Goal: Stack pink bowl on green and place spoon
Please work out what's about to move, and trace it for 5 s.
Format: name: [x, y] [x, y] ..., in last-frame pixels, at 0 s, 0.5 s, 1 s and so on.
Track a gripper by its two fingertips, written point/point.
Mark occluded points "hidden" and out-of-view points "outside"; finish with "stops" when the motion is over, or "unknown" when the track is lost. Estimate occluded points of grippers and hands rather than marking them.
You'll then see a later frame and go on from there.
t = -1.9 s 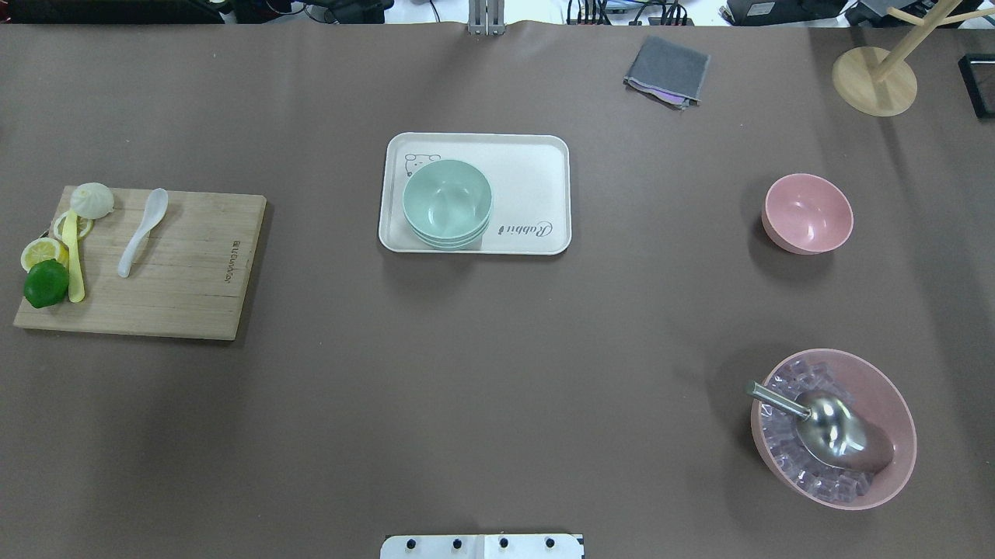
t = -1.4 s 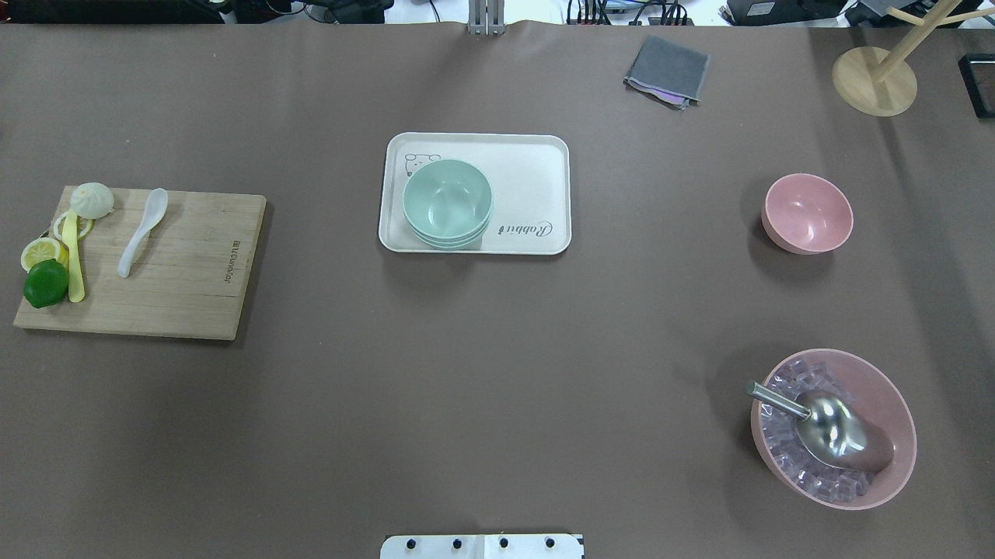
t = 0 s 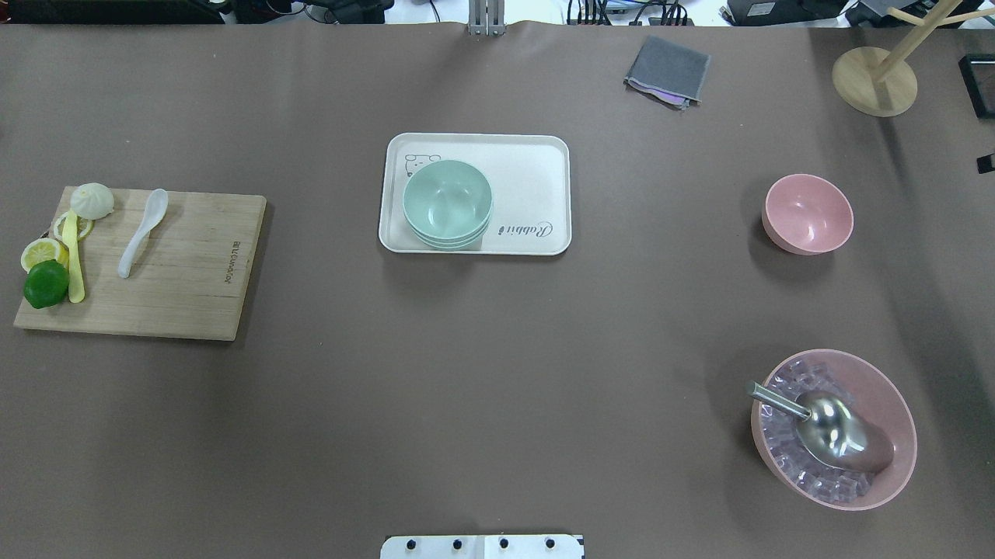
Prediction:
small pink bowl: [807, 214] [807, 214] [807, 214] [807, 214] [809, 222] [760, 176] [680, 128] [566, 124] [498, 156] [461, 179] [445, 191]
robot's left gripper: outside outside outside/[2, 105] outside/[2, 107] outside/[3, 110] outside/[3, 114] outside/[3, 117] outside/[23, 125] outside/[37, 129] stops
robot's right gripper: [987, 166]/outside [914, 178]/[968, 173] [845, 210]/[892, 210] [836, 226]/[870, 227] [841, 220]/[843, 220] [797, 168]/[799, 169] [700, 126]/[703, 126] [609, 136]/[612, 137] [538, 173]/[540, 174] [495, 192]/[497, 193] [488, 204]/[491, 205]

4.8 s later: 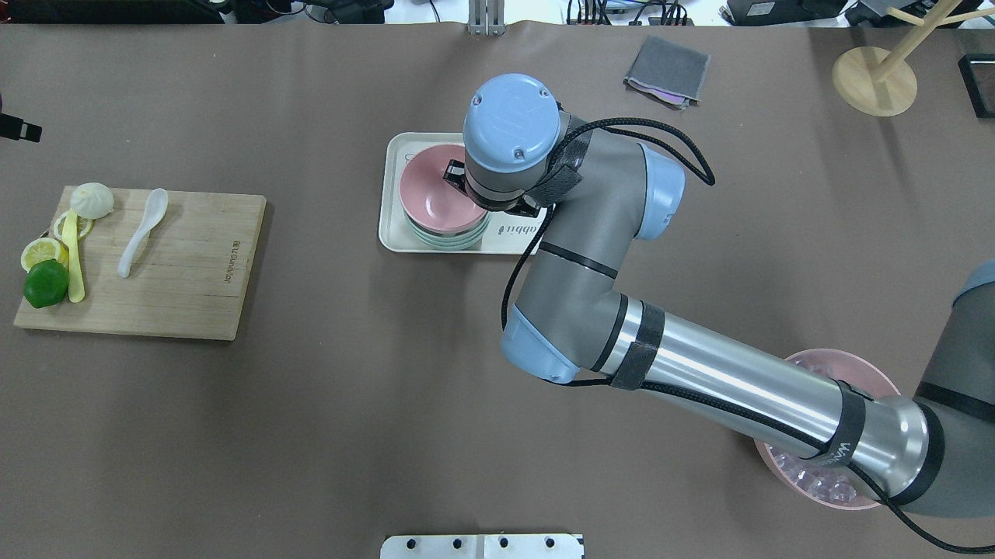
robot's left gripper: outside/[39, 130] outside/[39, 131] outside/[38, 133] outside/[37, 136] [16, 122]/[68, 137] [95, 147]/[142, 161] [93, 179]/[142, 195] [96, 207]/[142, 223] [117, 223]/[151, 235] [124, 232]/[150, 242] [131, 234]/[150, 241]
robot's right gripper: [490, 201]/[493, 202] [488, 207]/[490, 208] [487, 214]/[489, 214] [486, 202]/[501, 206] [488, 157]/[545, 170] [566, 141]/[625, 147] [626, 139]/[685, 140] [683, 135]/[741, 133] [703, 138]/[761, 136] stops

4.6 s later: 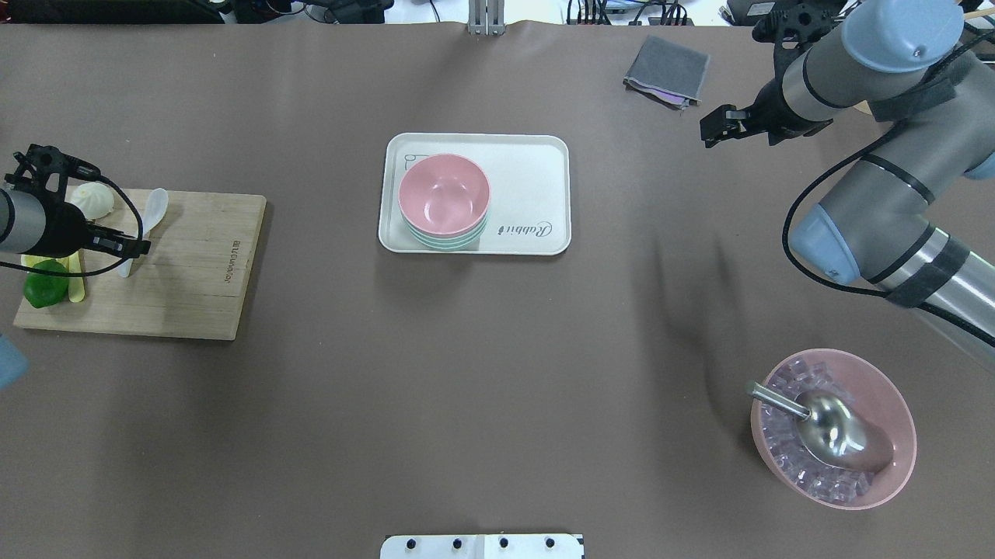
white spoon: [143, 230] [143, 230] [143, 230] [147, 230] [182, 214] [259, 160] [336, 137] [415, 163] [436, 191] [442, 215] [441, 219]
robot's left gripper: [125, 233]/[149, 242] [133, 235]/[148, 241] [133, 237]/[146, 241] [139, 236]/[148, 239] [174, 224]/[183, 227] [249, 170]/[259, 173] [329, 151]/[340, 153] [405, 175]/[416, 177] [428, 207]/[439, 211] [429, 214]/[444, 219] [411, 194]/[453, 207]
robot's right gripper: [709, 141]/[767, 139] [709, 141]/[767, 138] [709, 141]/[767, 139] [710, 141]/[768, 139] [713, 142]/[771, 140] [723, 141]/[782, 139] [787, 136]/[846, 136] [887, 160]/[946, 158] [932, 195]/[993, 193] [951, 212]/outside [970, 214]/outside

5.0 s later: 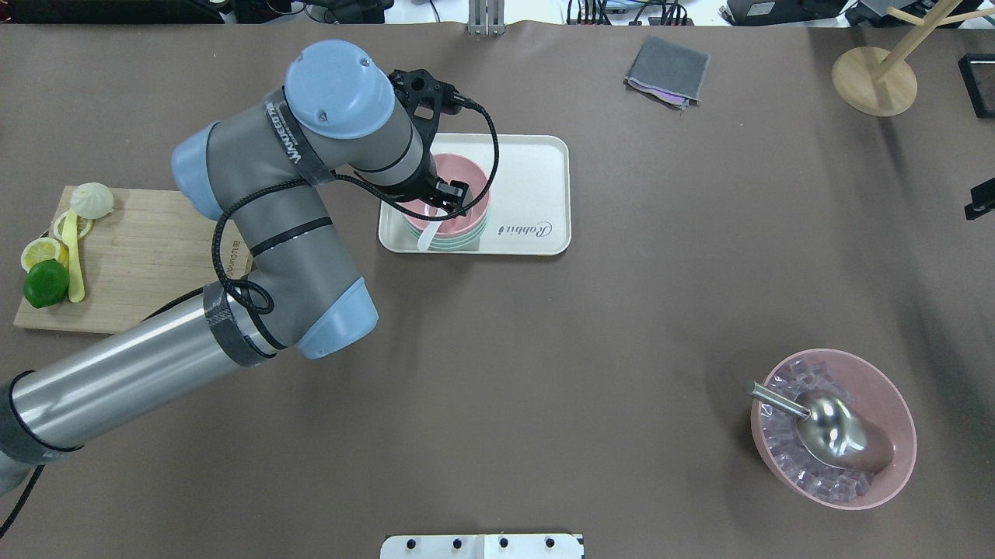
robot's left gripper: [410, 191]/[451, 205] [309, 137]/[366, 149] [156, 93]/[213, 109] [56, 135]/[113, 150] outside/[27, 166] outside outside outside outside stops
robot's right gripper: [972, 214]/outside outside outside outside outside outside outside outside outside outside outside

